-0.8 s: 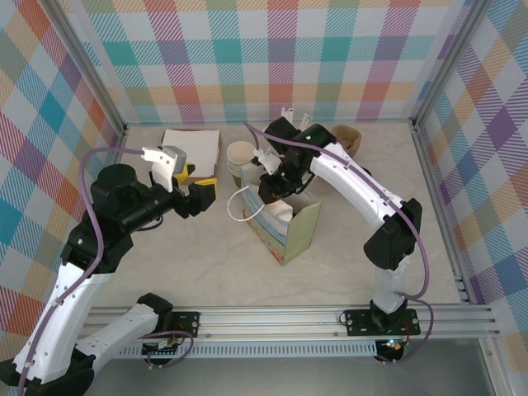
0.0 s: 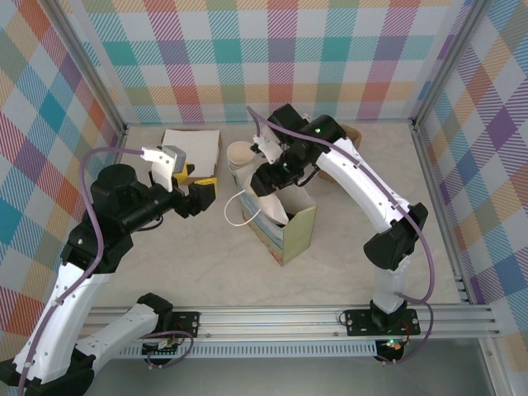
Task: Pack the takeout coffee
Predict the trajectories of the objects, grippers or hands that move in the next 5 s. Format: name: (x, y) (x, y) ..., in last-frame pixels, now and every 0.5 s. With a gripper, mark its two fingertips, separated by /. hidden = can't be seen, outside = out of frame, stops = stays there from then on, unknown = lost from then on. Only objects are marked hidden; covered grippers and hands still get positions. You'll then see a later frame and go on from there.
white paper napkin: (266, 200) (263, 197) (258, 193) (263, 191) (263, 191) (261, 188) (260, 185) stops
robot's left gripper: (195, 167)/(217, 180) (196, 167)/(217, 180) (196, 167)/(217, 180) (196, 168)/(218, 181) (197, 168)/(218, 181) (196, 168)/(218, 182) (195, 169)/(217, 181) (195, 168)/(217, 181) (166, 169)/(201, 173) (157, 184)/(192, 181) (151, 205)/(182, 197)
robot's right gripper: (256, 193)/(269, 187) (264, 197)/(274, 193) (269, 198)/(271, 197) (269, 208)/(271, 207) (269, 211)/(274, 208) (263, 202)/(275, 194) (264, 196)/(278, 186) (265, 191)/(282, 181) (307, 171)/(340, 159) (356, 187)/(390, 189) (362, 202)/(393, 208)

